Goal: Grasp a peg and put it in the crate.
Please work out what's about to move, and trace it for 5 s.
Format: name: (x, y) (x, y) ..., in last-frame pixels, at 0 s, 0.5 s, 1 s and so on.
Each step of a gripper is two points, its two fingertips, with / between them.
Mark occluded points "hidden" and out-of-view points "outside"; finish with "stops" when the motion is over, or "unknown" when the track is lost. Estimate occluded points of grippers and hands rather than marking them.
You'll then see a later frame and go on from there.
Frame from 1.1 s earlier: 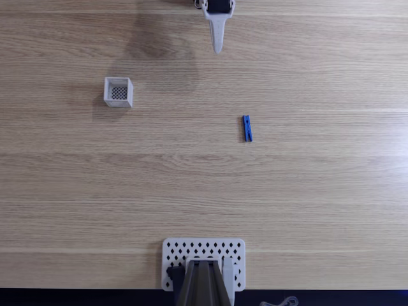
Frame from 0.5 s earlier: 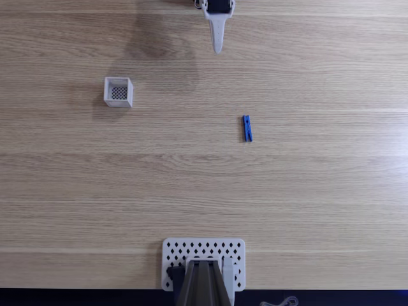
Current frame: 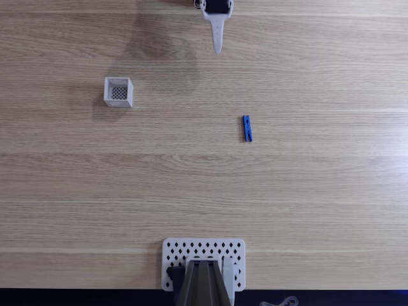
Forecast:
blue clothes peg: (247, 128) (247, 128) (247, 128) (247, 128) (247, 128) (247, 128) (247, 129) (240, 133) (213, 138) (173, 121) (132, 105)
gripper: (218, 53)/(218, 53) (216, 56)/(216, 56) (220, 76)/(220, 76) (234, 112)/(234, 112) (246, 114)/(260, 111) (240, 124)/(255, 122) (239, 124)/(252, 122) (241, 121)/(244, 121) (204, 130)/(207, 130) (129, 106)/(132, 107) (108, 86)/(111, 88)

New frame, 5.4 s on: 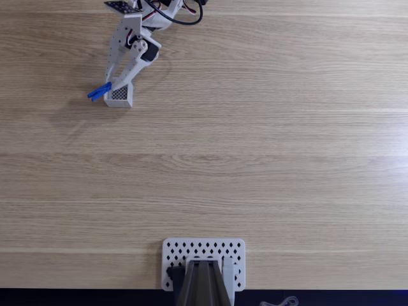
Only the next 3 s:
blue clothes peg: (100, 91) (105, 92) (116, 92) (119, 89) (119, 86) (118, 93) (118, 93)
gripper: (111, 85)/(114, 87) (115, 87)/(117, 88) (115, 88)/(122, 93) (130, 88)/(130, 88) (180, 78)/(180, 78) (202, 71)/(202, 71) (206, 58)/(206, 58)

